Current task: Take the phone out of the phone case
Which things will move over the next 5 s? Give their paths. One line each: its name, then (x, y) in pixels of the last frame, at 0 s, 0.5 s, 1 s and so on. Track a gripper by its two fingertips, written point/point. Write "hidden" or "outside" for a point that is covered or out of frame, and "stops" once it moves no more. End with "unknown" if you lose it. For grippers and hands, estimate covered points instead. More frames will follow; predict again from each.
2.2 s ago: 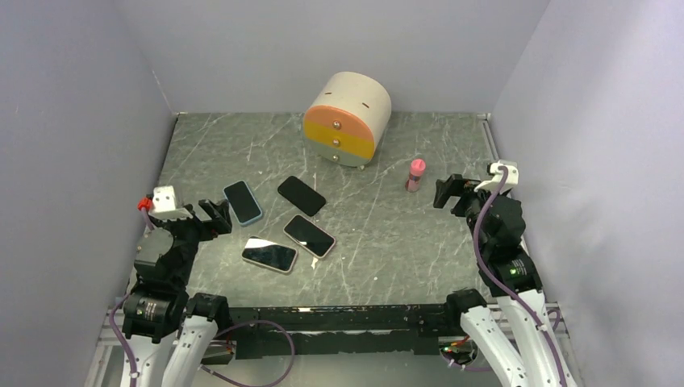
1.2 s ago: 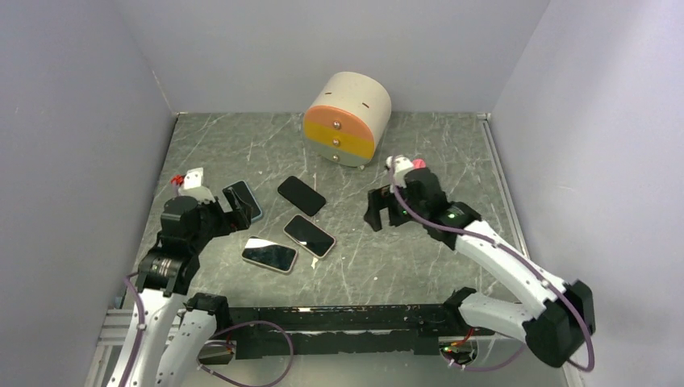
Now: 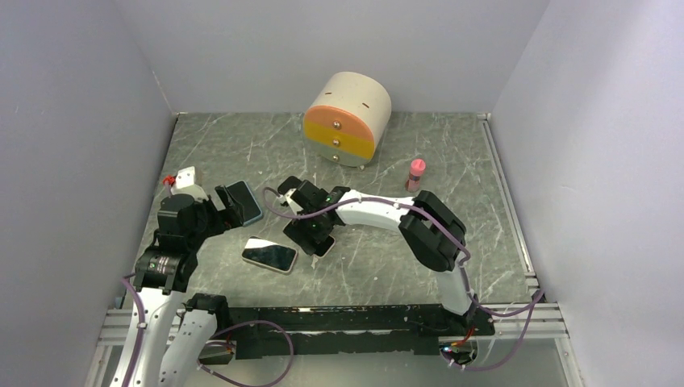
phone in pale pink case: (309, 236) (309, 236) (321, 236) (336, 237) (327, 236) (326, 236) (328, 235) (330, 233) (325, 217) (320, 200) (320, 196)
robot's left gripper: (210, 214)/(241, 206) (211, 214)/(242, 206) (230, 215)/(257, 206) (265, 214)/(283, 201) (291, 223)/(307, 208) (299, 238)/(314, 218) (311, 235)/(319, 223) (318, 227)/(319, 224) (310, 214)/(311, 212) (307, 188)/(307, 187) (307, 188)/(307, 187)
robot's right gripper: (307, 253)/(325, 231) (311, 251)/(326, 232) (320, 251)/(336, 234) (334, 249)/(352, 239) (326, 239)/(343, 232) (324, 243)/(341, 236) (324, 243)/(341, 236) (327, 241)/(344, 235) (332, 224)/(349, 217) (334, 220)/(347, 213) (329, 214)/(336, 208)

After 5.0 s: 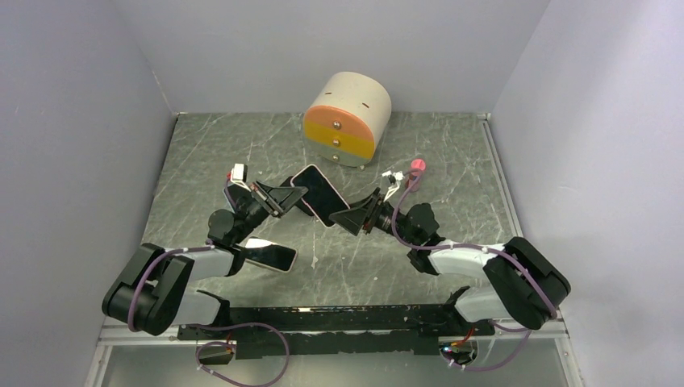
phone in pale pink case: (320, 196) (318, 202) (319, 207) (316, 197) (312, 187) (310, 187) (309, 186) (309, 188) (312, 187) (314, 186) (314, 193)
robot's left gripper: (307, 188)/(307, 187) (308, 190)/(308, 190) (313, 191)/(313, 191) (308, 181)/(307, 181) (298, 172)/(298, 172) (296, 172)/(296, 171) (296, 172)/(296, 172) (297, 175)/(296, 174) (303, 175)/(303, 174) (306, 170)/(306, 169) (308, 176)/(308, 176)
robot's right gripper: (330, 215)/(336, 208) (330, 211)/(330, 210) (329, 216)/(329, 215) (331, 216)/(330, 208) (324, 222)/(325, 210) (321, 217)/(323, 208) (321, 212)/(323, 205) (321, 214)/(322, 210) (322, 218)/(324, 214) stops

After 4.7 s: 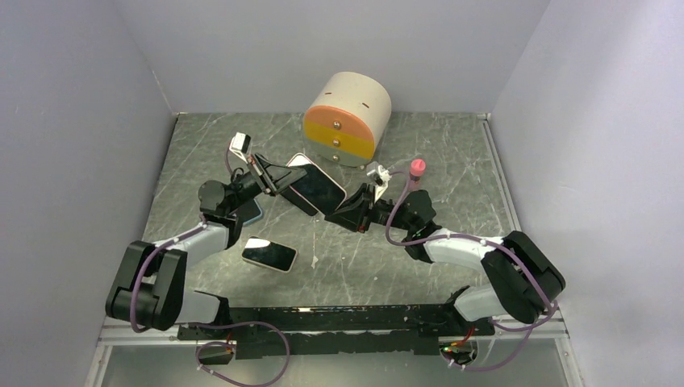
phone in pale pink case: (315, 185) (313, 199) (309, 209) (306, 213) (306, 213) (305, 214) (305, 218) (306, 221) (308, 221) (309, 226) (304, 229)
robot's left gripper: (307, 172)/(307, 171) (306, 181)/(306, 181) (305, 197)/(305, 198) (304, 197)/(304, 198) (304, 198)/(304, 199) (304, 199)/(304, 201) (304, 205)/(304, 206) (305, 208)/(305, 210) (306, 208)/(306, 209) (310, 208)/(310, 209) (305, 215)/(306, 217)
robot's right gripper: (325, 214)/(326, 211) (331, 222)/(334, 208) (335, 231)/(339, 212) (329, 243)/(328, 220) (326, 240)/(324, 228) (325, 240)/(324, 236) (326, 243)/(325, 239) (327, 243)/(326, 239) (329, 242)/(328, 238) (326, 236)/(324, 225) (326, 243)/(323, 220)

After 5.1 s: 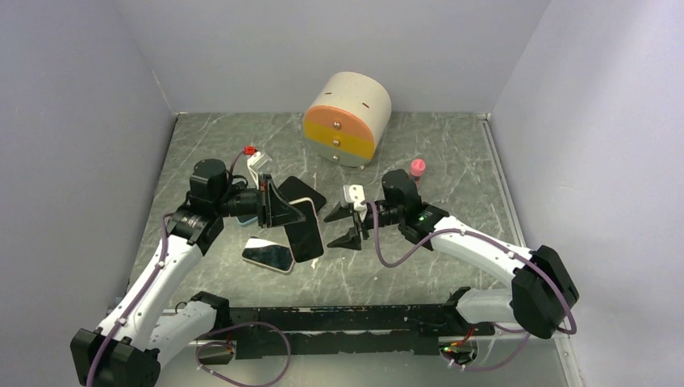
phone in pale pink case: (303, 230) (303, 222) (305, 216) (309, 196) (313, 169) (313, 171) (316, 175) (316, 181) stops
robot's left gripper: (305, 214)/(305, 216) (303, 206)/(304, 208) (304, 204)/(304, 205) (306, 177)/(306, 179) (313, 153)/(313, 154) (314, 156)/(314, 157) (316, 162)/(316, 163) stops
robot's right gripper: (327, 245)/(324, 222) (323, 250)/(319, 229) (321, 243)/(319, 234) (325, 217)/(324, 210) (331, 197)/(330, 190) (332, 197)/(332, 196) (334, 205)/(334, 195) (333, 200)/(333, 189) (334, 201)/(334, 192) (335, 206)/(334, 198) (335, 206)/(334, 200)

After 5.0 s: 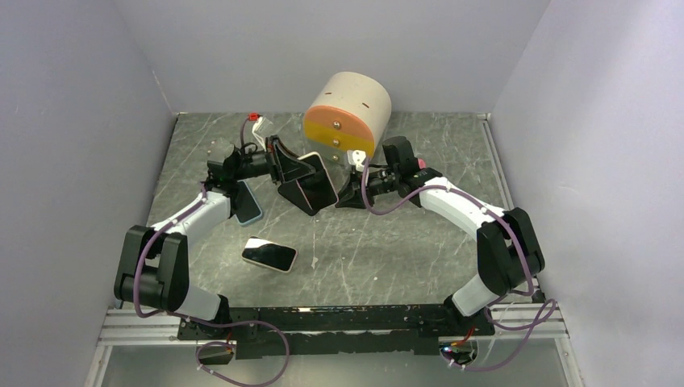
robot's right gripper: (335, 206)/(334, 200) (334, 206)/(334, 200) (334, 206)/(334, 201) (335, 205)/(334, 200) (338, 197)/(337, 192) (340, 197)/(339, 193) (336, 190)/(336, 180) (339, 202)/(340, 186) (337, 210)/(337, 195) (337, 210)/(337, 198) (337, 211)/(336, 202)

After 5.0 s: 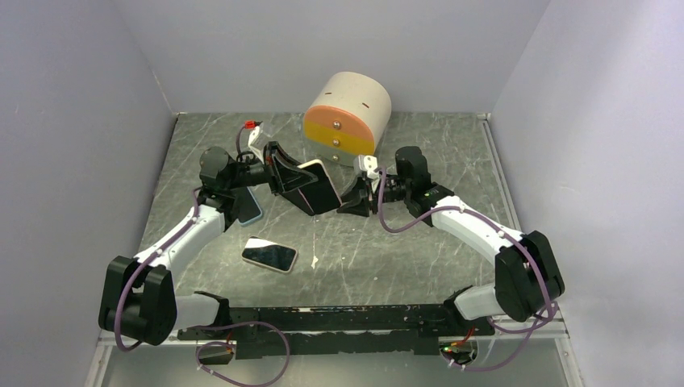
phone in pale pink case: (318, 187) (317, 187) (317, 183) (316, 181) (314, 183) (313, 185) (315, 182) (316, 175) (317, 172) (318, 170) (322, 167)
robot's left gripper: (317, 174)/(318, 176) (317, 174)/(317, 176) (319, 172)/(319, 174) (317, 170)/(317, 172) (317, 169)/(317, 171) (315, 171)/(316, 172) (314, 166)/(314, 168) (308, 155)/(309, 156) (310, 152)/(310, 152) (310, 152)/(310, 153) (316, 150)/(316, 150)
robot's right gripper: (337, 210)/(336, 202) (337, 208)/(336, 204) (338, 206)/(337, 201) (336, 206)/(335, 201) (333, 205)/(332, 202) (335, 219)/(334, 209) (334, 212)/(335, 199) (333, 206)/(335, 191) (330, 204)/(331, 190) (333, 200)/(333, 195) (343, 187)/(343, 185)

